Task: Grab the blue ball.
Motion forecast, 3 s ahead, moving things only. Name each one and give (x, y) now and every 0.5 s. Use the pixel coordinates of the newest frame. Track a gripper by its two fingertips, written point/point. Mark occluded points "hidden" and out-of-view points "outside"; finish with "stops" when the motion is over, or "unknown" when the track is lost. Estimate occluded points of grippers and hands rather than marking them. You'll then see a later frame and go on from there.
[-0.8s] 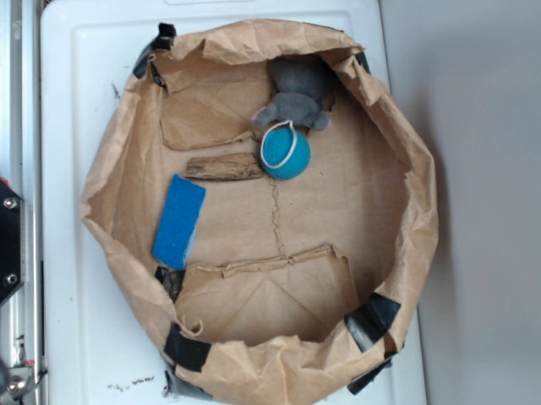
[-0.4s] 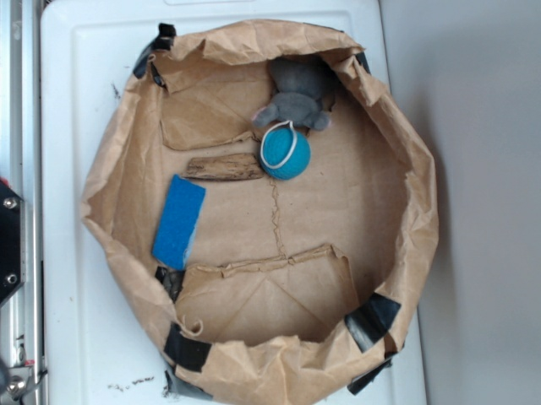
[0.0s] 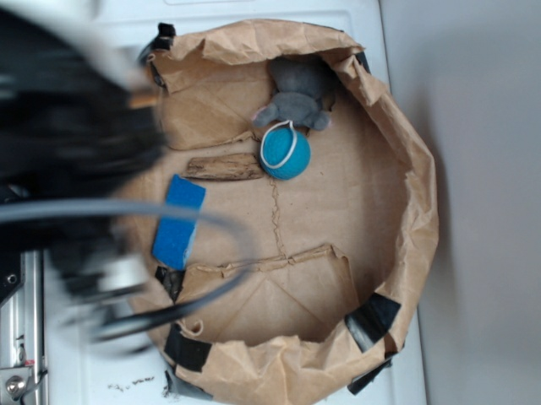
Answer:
blue ball: (285, 153) hidden hidden hidden hidden hidden (312, 159)
black robot gripper: (106, 198)/(114, 127) (211, 193)/(209, 119) (275, 187)/(266, 113) (275, 180)/(265, 111) (275, 173)/(264, 110) (307, 173)/(298, 111) (339, 173)/(331, 113)

